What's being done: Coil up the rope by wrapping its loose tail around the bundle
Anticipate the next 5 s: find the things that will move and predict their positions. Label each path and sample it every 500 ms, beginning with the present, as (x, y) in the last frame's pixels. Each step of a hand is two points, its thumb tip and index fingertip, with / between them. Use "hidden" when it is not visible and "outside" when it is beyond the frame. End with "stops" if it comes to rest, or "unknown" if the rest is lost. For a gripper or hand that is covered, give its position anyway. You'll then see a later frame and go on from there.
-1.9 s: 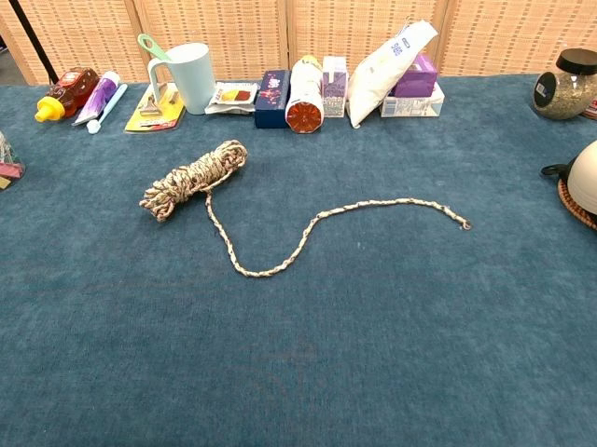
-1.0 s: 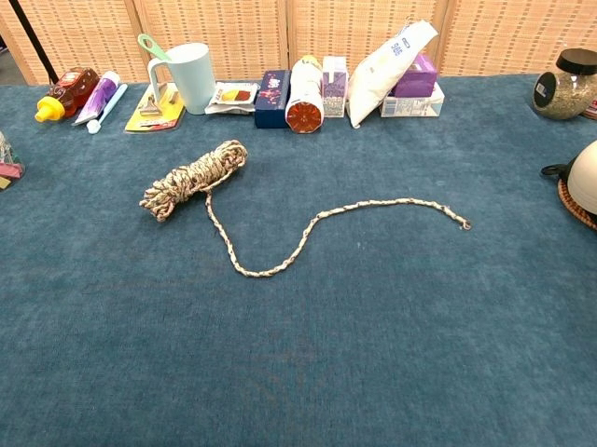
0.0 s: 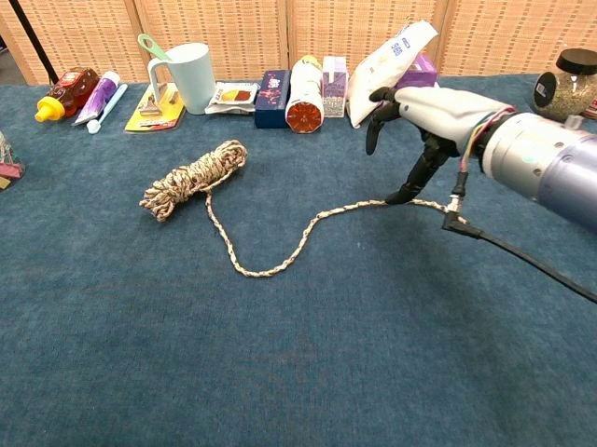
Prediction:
beige braided rope bundle: (233, 194) (233, 194) (233, 194) (233, 194) (233, 194) (233, 194) (233, 193) (234, 192) (237, 189) (242, 184) (248, 178)
left robot hand: outside outside outside outside outside outside outside outside (30, 80)/(19, 0) (79, 140)/(81, 48) (146, 209)/(156, 118)
right robot hand: (387, 201)/(369, 153) (355, 219)/(342, 183) (348, 210)/(340, 190) (353, 210)/(346, 194) (357, 211)/(352, 199) (358, 212)/(355, 204) (358, 209)/(355, 202) (361, 200)/(359, 193) (390, 178)/(389, 170) (424, 155)/(424, 146) (450, 129)/(450, 121)

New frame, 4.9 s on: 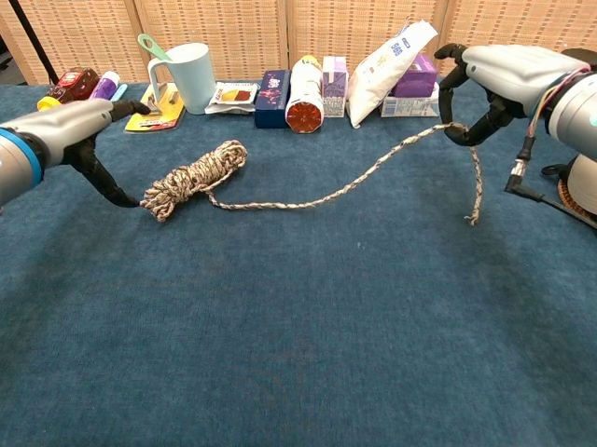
beige braided rope bundle: (247, 179) (250, 175) (252, 177) (249, 182) (271, 159) (326, 152) (352, 149) (366, 163) (362, 167) (351, 178) (347, 166)
left robot hand: (137, 204)/(149, 112) (181, 228)/(185, 142) (192, 227)/(198, 153) (188, 212)/(192, 168) (219, 174)/(228, 141) (274, 175)/(293, 145) (315, 183)/(340, 152) (338, 199)/(364, 170) (338, 198)/(366, 169) (326, 212)/(359, 180) (320, 196)/(348, 160)
right robot hand: (447, 131)/(447, 123) (462, 122)/(463, 114) (463, 134)/(464, 125) (466, 133)/(467, 125) (456, 111)/(456, 103) (429, 35)/(431, 26) outside outside outside outside outside

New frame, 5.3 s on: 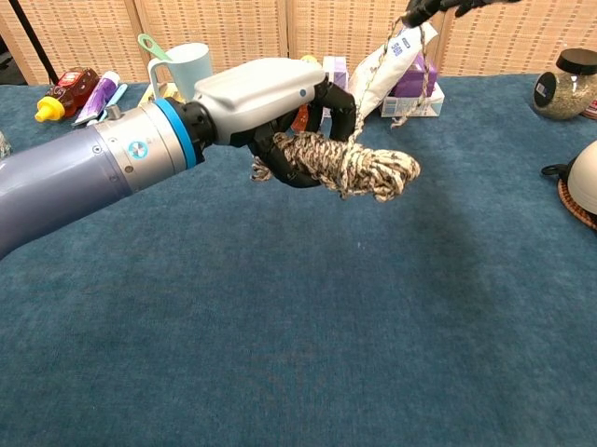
beige braided rope bundle: (345, 155) (344, 125) (351, 102) (346, 105) (360, 120) (367, 132) (365, 139) (358, 140) (359, 123) (361, 116) (352, 93)
left robot hand: (317, 183)/(341, 142) (325, 145)/(337, 104) (331, 115)/(342, 73) (323, 110)/(336, 70) (333, 135)/(350, 97) (340, 160)/(361, 124) (340, 168)/(361, 130) (333, 163)/(350, 122) (340, 141)/(351, 97) (337, 131)/(351, 88) (336, 114)/(348, 63)
right robot hand: (404, 21)/(409, 12) (396, 79)/(400, 71) (401, 115)/(398, 105) (396, 128)/(397, 118) (380, 69)/(382, 58) (362, 15)/(365, 7) (363, 24)/(366, 18) (382, 72)/(386, 64) (386, 123)/(387, 114) (394, 169)/(395, 159) (434, 184)/(431, 82)

